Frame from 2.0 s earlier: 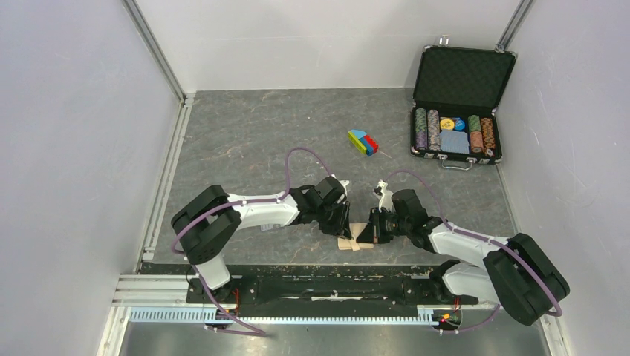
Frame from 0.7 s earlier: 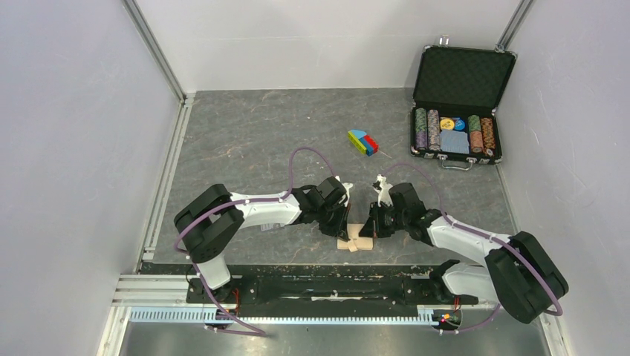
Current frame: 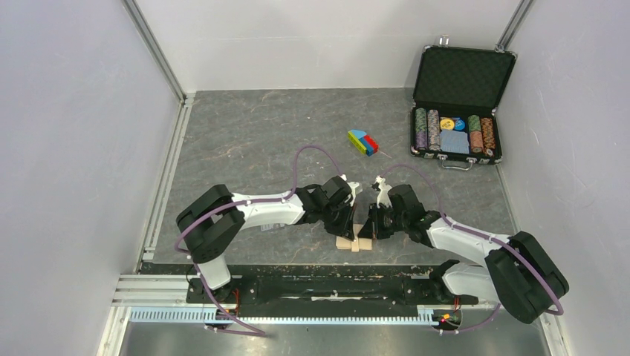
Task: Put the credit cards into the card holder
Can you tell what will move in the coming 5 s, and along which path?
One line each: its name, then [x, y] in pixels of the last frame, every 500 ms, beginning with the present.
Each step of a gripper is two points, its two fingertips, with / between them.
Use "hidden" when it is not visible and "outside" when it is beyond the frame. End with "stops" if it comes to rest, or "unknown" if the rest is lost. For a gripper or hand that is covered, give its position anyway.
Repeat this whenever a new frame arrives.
robot's left gripper: [353, 239]/[353, 239] [353, 239]/[353, 239] [352, 237]/[352, 237] [352, 237]/[352, 237] [352, 237]/[352, 237] [353, 238]/[353, 238] [351, 233]/[361, 235] [348, 221]/[358, 223] [351, 220]/[354, 221] [343, 242]/[344, 242] [344, 237]/[352, 237]
robot's right gripper: [359, 235]/[359, 235] [359, 236]/[359, 236] [360, 238]/[360, 238] [357, 241]/[357, 241] [355, 240]/[355, 240] [357, 239]/[357, 239] [366, 239]/[366, 239] [366, 250]/[366, 250] [362, 247]/[362, 247] [364, 230]/[364, 230] [366, 228]/[366, 228]

